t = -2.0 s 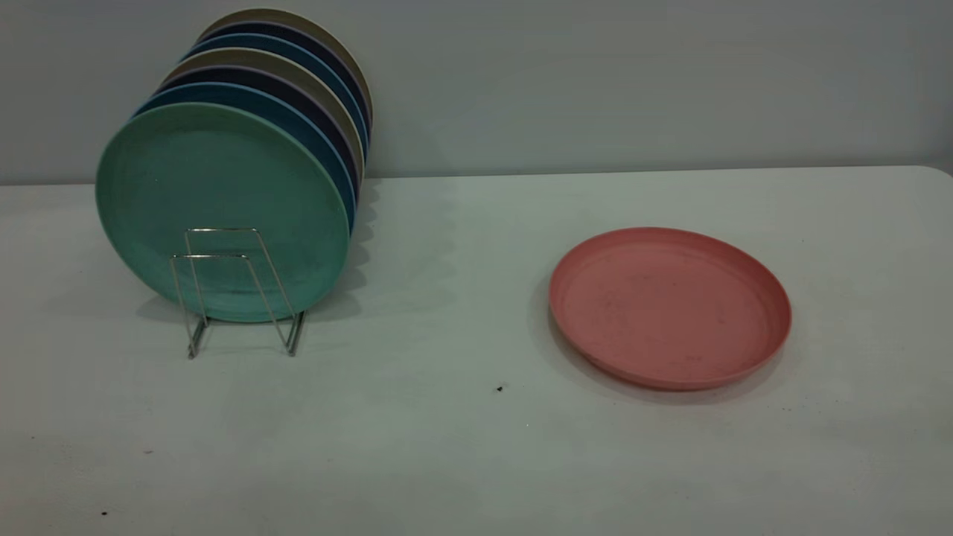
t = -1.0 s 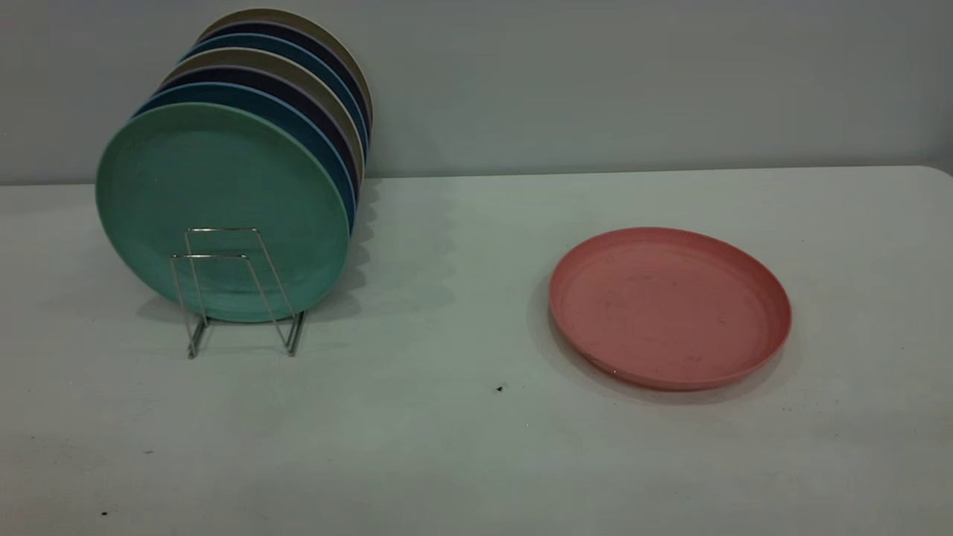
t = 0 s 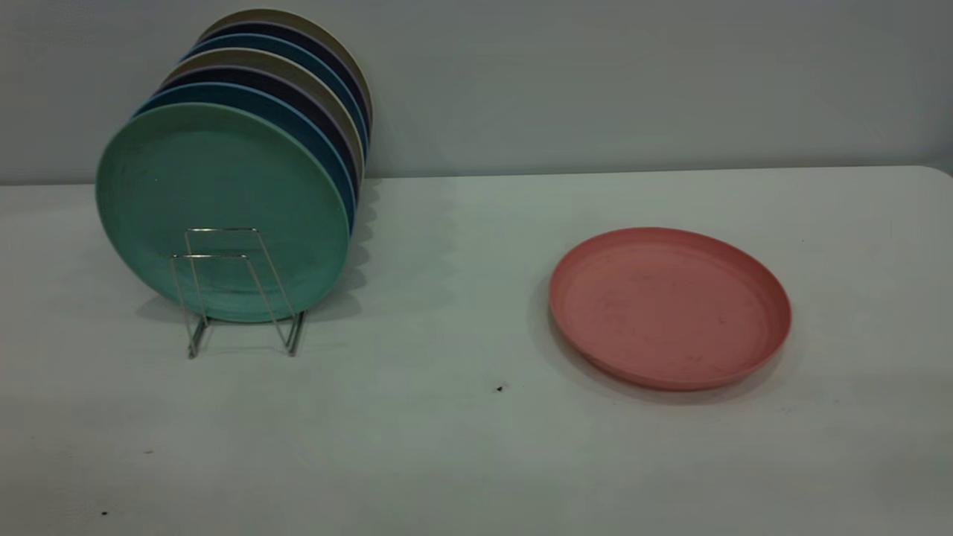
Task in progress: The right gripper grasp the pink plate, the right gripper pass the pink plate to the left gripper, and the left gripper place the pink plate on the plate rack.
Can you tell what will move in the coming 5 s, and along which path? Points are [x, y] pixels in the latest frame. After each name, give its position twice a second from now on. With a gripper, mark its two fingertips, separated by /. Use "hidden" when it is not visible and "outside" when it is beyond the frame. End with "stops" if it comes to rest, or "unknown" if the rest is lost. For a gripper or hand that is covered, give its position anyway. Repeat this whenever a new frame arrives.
pink plate: [670, 307] [670, 307] [670, 307] [670, 307] [670, 307] [661, 303] [649, 299] [576, 303] [527, 290] [517, 249] [484, 208]
robot's left gripper: outside outside outside [285, 133]/[334, 126] [381, 227]/[431, 226] [381, 230]/[431, 229] [381, 218]/[431, 217] [388, 185]/[440, 180] [379, 197]/[429, 197] [388, 210]/[440, 204] [427, 216]/[441, 211]
robot's right gripper: outside outside [942, 208]/outside [845, 235]/[900, 251] [792, 282]/[833, 302] [757, 310]/[792, 334] [765, 314]/[769, 317] [670, 301]/[671, 301] [631, 306]/[632, 307] [617, 244]/[618, 245] [617, 239]/[618, 240]

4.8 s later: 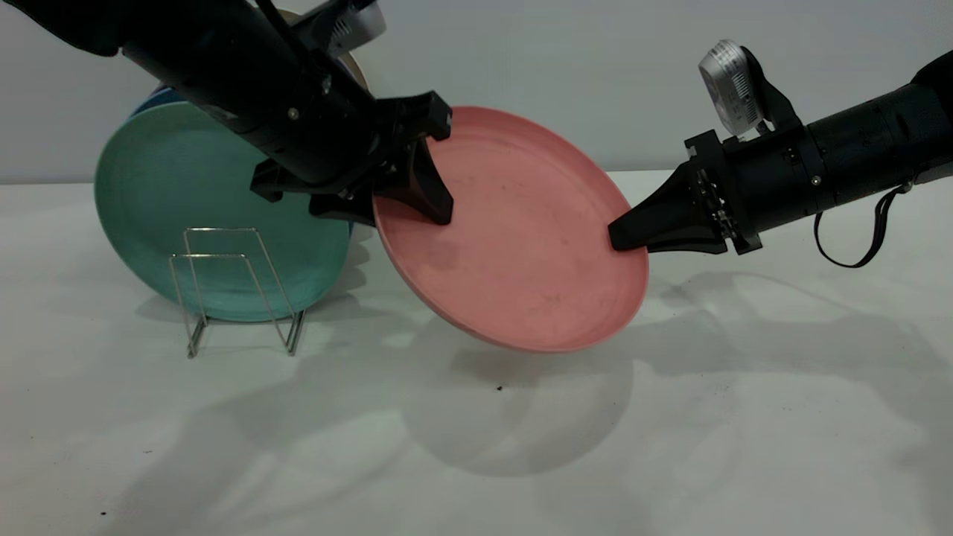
pink plate: [511, 229] [445, 177] [379, 125] [302, 84] [183, 87] [127, 84] [142, 103] [154, 144] [171, 176] [180, 193] [209, 238]
robot's left gripper: [414, 224]/[451, 212] [429, 216]/[440, 212] [407, 153]/[416, 154] outside [46, 3]/[49, 14] outside outside/[124, 12] [149, 54]/[146, 67] [160, 88]/[159, 100] [166, 106]/[165, 121] [170, 120]/[170, 147]
robot's right gripper: [615, 238]/[616, 239] [616, 233]/[622, 240] outside outside outside outside outside outside outside outside outside

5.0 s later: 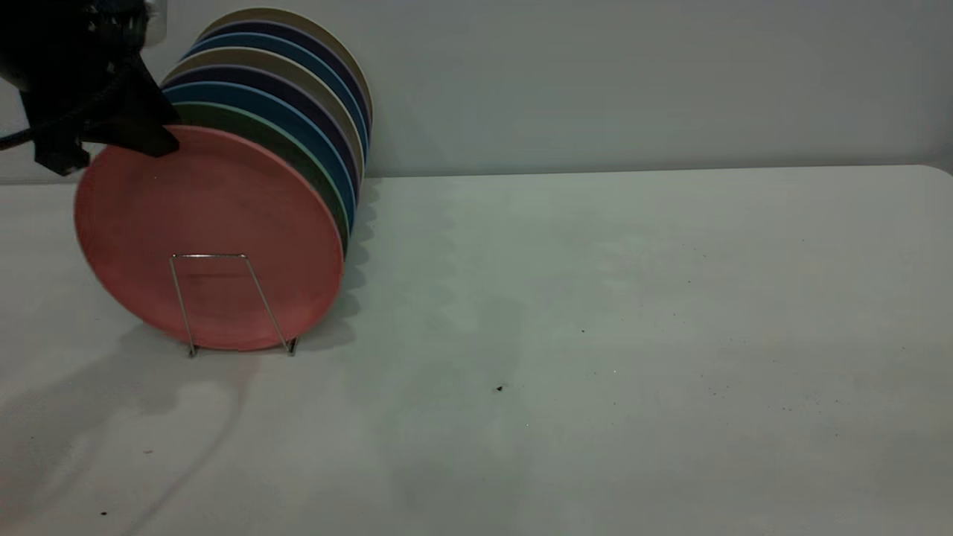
robot's left gripper: [170, 120]/[170, 147] [167, 102]/[168, 149] [151, 52]/[155, 101] outside outside outside outside outside outside outside outside

